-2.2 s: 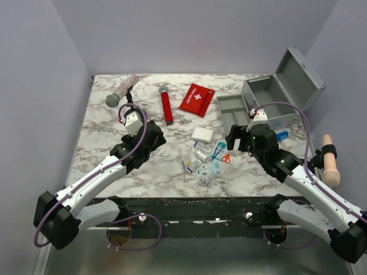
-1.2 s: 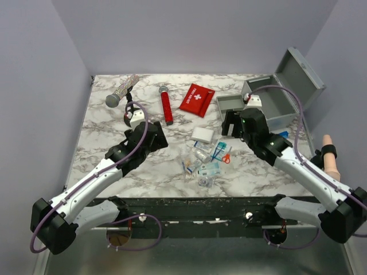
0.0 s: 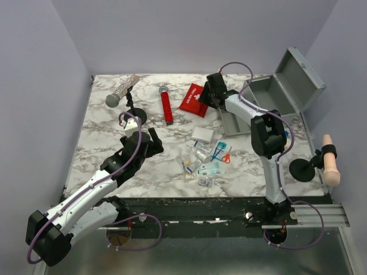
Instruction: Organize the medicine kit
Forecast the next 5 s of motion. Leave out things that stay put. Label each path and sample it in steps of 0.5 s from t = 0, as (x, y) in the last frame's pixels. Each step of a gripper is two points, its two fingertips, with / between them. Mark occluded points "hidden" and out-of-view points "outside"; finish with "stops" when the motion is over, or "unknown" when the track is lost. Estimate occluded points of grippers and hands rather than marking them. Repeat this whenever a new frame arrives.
red first aid pouch: (197, 100) (197, 100) (195, 103) (200, 99) (207, 122) (207, 126) (208, 130) (209, 133) (209, 135) stops
robot's left gripper: (142, 146)/(160, 141) (143, 147)/(160, 142) (143, 147)/(160, 142) (147, 140)/(163, 135) (176, 123)/(192, 121) (198, 127)/(215, 129) (195, 126)/(213, 128) (198, 127)/(213, 129) (204, 132)/(204, 132) stops
robot's right gripper: (199, 101)/(207, 104) (202, 109)/(208, 111) (206, 113)/(206, 113) (210, 107)/(210, 107) (220, 130)/(220, 130) (222, 134)/(222, 134) (222, 137)/(222, 137) (221, 138)/(221, 138) (211, 140)/(223, 137) (209, 134)/(223, 132) (213, 133)/(213, 133)

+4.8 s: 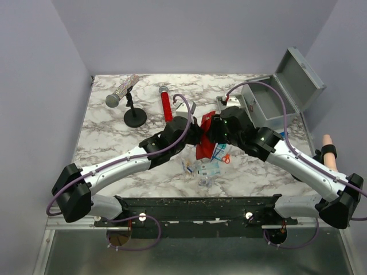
red first aid pouch: (206, 136) (210, 136) (215, 135) (222, 139) (235, 144) (239, 151) (236, 154) stops
robot's left gripper: (203, 130)/(203, 130) (202, 131)/(202, 131) (191, 128)/(205, 129) (189, 128)/(205, 129) (187, 135)/(202, 135) (170, 149)/(188, 146) (166, 158)/(179, 156) (177, 158)/(187, 156) (171, 150)/(177, 149) (190, 149)/(200, 152) (187, 160)/(197, 164)
robot's right gripper: (208, 133)/(216, 132) (218, 133)/(218, 133) (227, 131)/(227, 131) (234, 133)/(234, 133) (241, 136)/(241, 136) (244, 149)/(244, 149) (240, 150)/(240, 150) stops

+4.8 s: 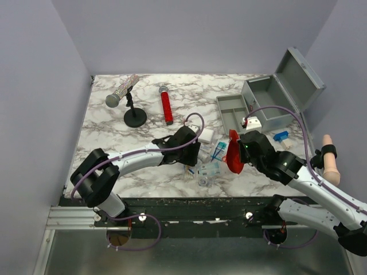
red first aid pouch: (235, 152) (235, 152) (235, 152) (235, 152) (235, 152) (235, 152) (235, 152) (232, 150) (225, 146) (220, 146) (217, 145)
white bandage packet with blue stripe: (196, 166) (198, 167) (198, 166) (200, 168) (200, 168) (200, 168) (199, 166) (201, 157) (208, 145) (214, 138) (215, 138)
robot's left gripper: (187, 159)/(197, 162) (190, 163)/(198, 167) (190, 164)/(195, 166) (194, 154)/(205, 159) (195, 161)/(203, 165) (194, 166)/(200, 168) (196, 168)/(196, 168) (199, 157)/(199, 157) (207, 140)/(207, 140) (213, 132)/(213, 132) (213, 133)/(213, 133)
robot's right gripper: (240, 149)/(240, 149) (240, 149)/(240, 149) (240, 149)/(240, 149) (240, 149)/(240, 149) (240, 149)/(240, 149) (240, 149)/(240, 149) (240, 149)/(240, 149) (239, 148)/(239, 148) (232, 141)/(232, 141) (224, 141)/(224, 141) (222, 140)/(222, 140)

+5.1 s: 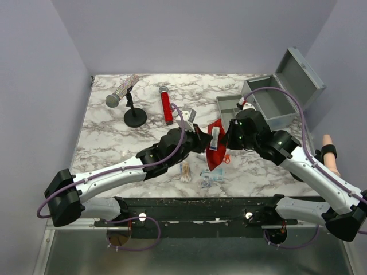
red first aid pouch: (217, 145) (217, 144) (230, 146) (233, 149) (236, 152) (239, 155) (238, 154) (229, 149) (227, 147) stops
white bandage packet with blue stripe: (214, 139) (215, 147) (228, 148) hidden hidden hidden hidden hidden hidden hidden hidden
tape roll in clear bag: (205, 183) (205, 183) (205, 183) hidden hidden hidden (209, 159) (220, 145) (224, 142) (225, 141) hidden
robot's left gripper: (212, 136)/(212, 136) (210, 140)/(211, 141) (189, 133)/(205, 136) (193, 162)/(210, 169) (200, 177)/(212, 187) (202, 179)/(209, 184) (203, 166)/(207, 168) (216, 146)/(219, 148) (227, 141)/(231, 144) (221, 143)/(224, 145) (214, 135)/(228, 142)
robot's right gripper: (222, 140)/(222, 140) (224, 139)/(224, 139) (236, 142)/(236, 142) (240, 149)/(240, 149) (243, 151)/(243, 151) (245, 152)/(245, 152) (244, 151)/(244, 151) (234, 146)/(234, 146) (229, 144)/(229, 144) stops

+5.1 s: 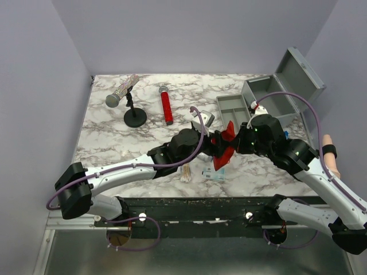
red first aid pouch: (224, 146) (228, 146) (236, 154) (238, 157) (238, 158) (239, 159) (235, 156) (230, 152) (226, 149) stops
wrapped white gauze roll: (203, 154) hidden (203, 154) (203, 154) (202, 154) (201, 155) (209, 152) (218, 148) (226, 145) (225, 143) hidden
robot's left gripper: (215, 134)/(229, 142) (202, 133)/(217, 139) (186, 134)/(201, 134) (189, 144)/(205, 139) (191, 155)/(205, 147) (196, 158)/(203, 155) (199, 147)/(200, 146) (217, 139)/(219, 139) (227, 143)/(228, 144) (222, 143)/(224, 144) (227, 143)/(228, 144)
robot's right gripper: (231, 143)/(231, 143) (235, 142)/(235, 142) (244, 150)/(244, 150) (244, 154)/(244, 154) (245, 156)/(245, 156) (245, 156)/(245, 156) (244, 155)/(244, 155) (235, 150)/(235, 150) (230, 145)/(230, 145) stops

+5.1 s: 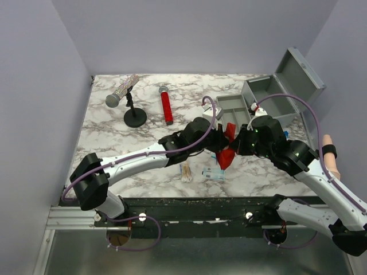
red first aid pouch: (227, 147) (228, 147) (229, 148) (230, 149) (230, 149) (231, 147) (234, 146) (241, 151) (246, 154) stops
wrapped white gauze roll: hidden hidden (229, 146) (230, 146) (230, 147) (231, 146) (235, 145) (244, 151) (248, 154) stops
robot's left gripper: (226, 140)/(228, 141) (223, 134)/(232, 136) (206, 133)/(220, 139) (214, 142)/(220, 145) (230, 144)/(230, 144) (234, 143)/(234, 143) (211, 130)/(227, 138) (200, 140)/(216, 143) (212, 144)/(226, 147) (210, 150)/(221, 153) (212, 152)/(218, 154)
robot's right gripper: (230, 145)/(230, 145) (231, 147)/(231, 147) (236, 146)/(236, 146) (237, 145)/(237, 145) (235, 145)/(235, 145) (234, 146)/(234, 146) (241, 142)/(241, 142) (252, 147)/(252, 147) (254, 151)/(254, 151) stops

